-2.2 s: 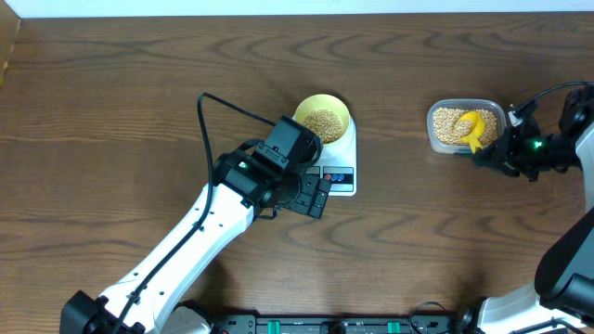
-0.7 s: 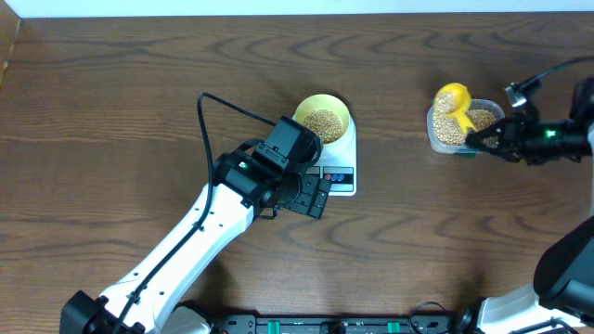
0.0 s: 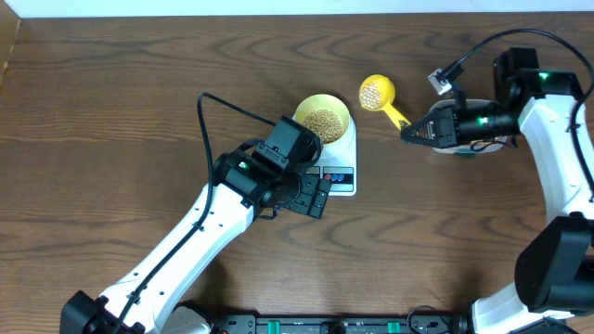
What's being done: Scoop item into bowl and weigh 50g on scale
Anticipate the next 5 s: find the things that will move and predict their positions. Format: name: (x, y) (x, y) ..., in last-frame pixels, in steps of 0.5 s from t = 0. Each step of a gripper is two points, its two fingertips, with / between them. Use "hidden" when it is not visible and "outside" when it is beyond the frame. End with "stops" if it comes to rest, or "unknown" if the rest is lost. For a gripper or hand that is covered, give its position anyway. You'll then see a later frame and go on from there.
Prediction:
yellow measuring scoop: (381, 97) (356, 95) (348, 103) (344, 111) (339, 118) (338, 113) (341, 106) (342, 107) (337, 111) stops
robot's right gripper: (403, 134)/(403, 134) (380, 132)/(380, 132) (369, 141)/(369, 141) (372, 146)/(372, 146) (363, 154)/(363, 154) (365, 143)/(365, 143) (367, 138)/(367, 138) (368, 137)/(368, 137) (362, 141)/(362, 141) stops

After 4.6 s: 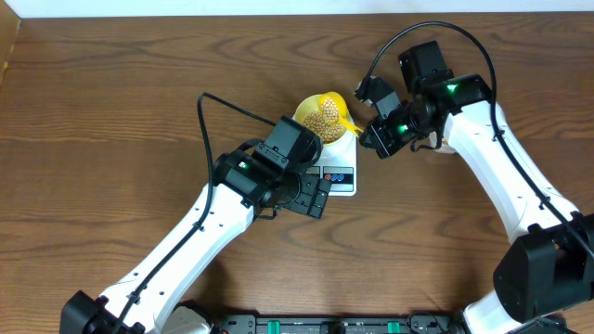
yellow measuring scoop: (336, 110) (336, 109) (337, 112) (339, 112) (339, 113) (337, 114) (335, 115) (342, 102) (373, 86) (414, 90) (444, 103)
robot's right gripper: (363, 141)/(363, 141) (362, 140)/(362, 140) (363, 142)/(363, 142) (365, 143)/(365, 143) (364, 143)/(364, 143) (362, 143)/(362, 143) (361, 143)/(361, 143) (368, 132)/(368, 132) (390, 119)/(390, 119) (440, 123)/(440, 123) (471, 144)/(471, 144)

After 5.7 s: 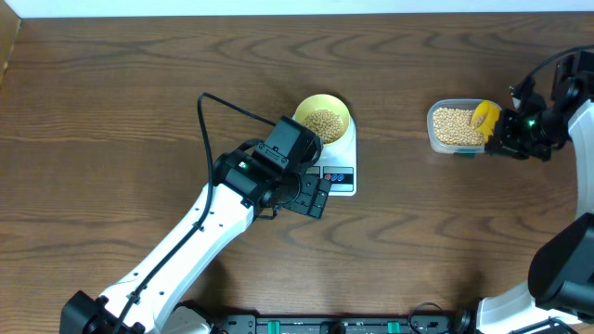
yellow measuring scoop: (485, 121) (477, 121) (480, 120) (488, 111) (480, 100) (401, 84) (371, 79) (352, 96) (336, 109) stops
robot's left gripper: (285, 183)/(324, 199) (276, 173)/(316, 189) stops
robot's right gripper: (487, 147)/(487, 147) (468, 152)/(468, 152) (482, 156)/(482, 156) (489, 140)/(489, 140) (475, 137)/(475, 137) (410, 118)/(410, 118) (386, 114)/(386, 114) (374, 127)/(374, 127) (363, 134)/(363, 134) (363, 132)/(363, 132) (359, 135)/(359, 135)

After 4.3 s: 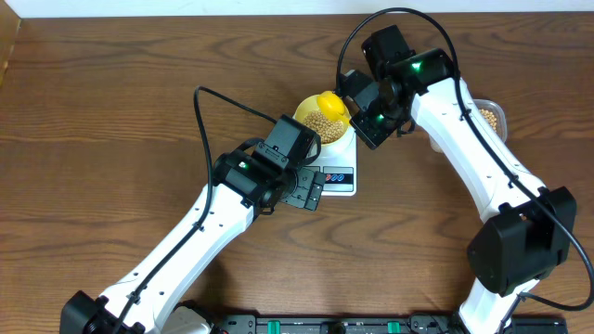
yellow measuring scoop: (334, 109) (335, 108) (331, 110) (332, 114) (332, 117) (330, 118) (329, 121) (326, 122) (324, 121) (323, 118) (323, 115)
robot's right gripper: (362, 133)/(362, 133) (363, 132)/(363, 132) (360, 134)/(360, 134) (360, 137)/(360, 137) (358, 140)/(358, 140) (357, 139)/(357, 139) (356, 141)/(356, 141) (352, 145)/(352, 145) (348, 146)/(348, 146) (349, 142)/(349, 142) (349, 138)/(349, 138)

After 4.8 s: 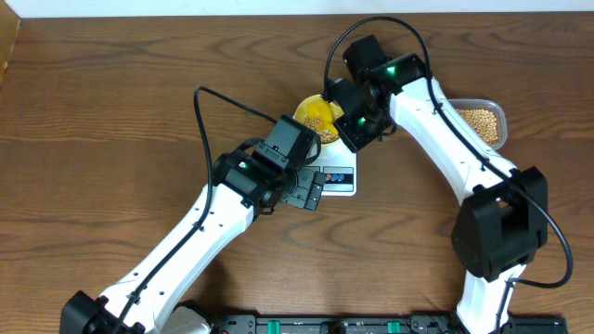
yellow measuring scoop: (323, 116) (324, 114) (326, 106) (329, 92) (372, 62) (434, 59) (470, 62) (498, 64) (496, 87) (495, 110) (485, 117)
robot's right gripper: (347, 141)/(347, 141) (351, 136)/(351, 136) (348, 137)/(348, 137) (353, 121)/(353, 121) (392, 90)/(392, 90) (448, 95)/(448, 95) (469, 98)/(469, 98) (508, 101)/(508, 101) (507, 120)/(507, 120) (501, 142)/(501, 142) (495, 141)/(495, 141)

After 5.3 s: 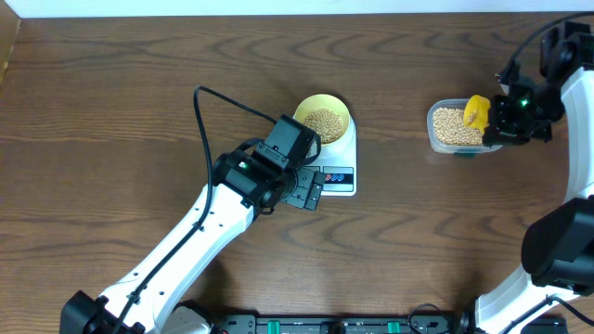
yellow measuring scoop: (478, 115) (487, 116) (483, 115) (483, 118) (478, 122) (471, 125) (469, 125) (463, 128) (457, 131) (451, 129) (451, 128)
robot's right gripper: (486, 140)/(486, 140) (493, 140)/(493, 140) (482, 139)/(482, 139) (489, 144)/(489, 144) (480, 152)/(480, 152) (476, 151)/(476, 151) (472, 148)/(477, 149) (464, 148)/(483, 149) (453, 133)/(485, 135) (459, 122)/(507, 124) (490, 146)/(551, 144)

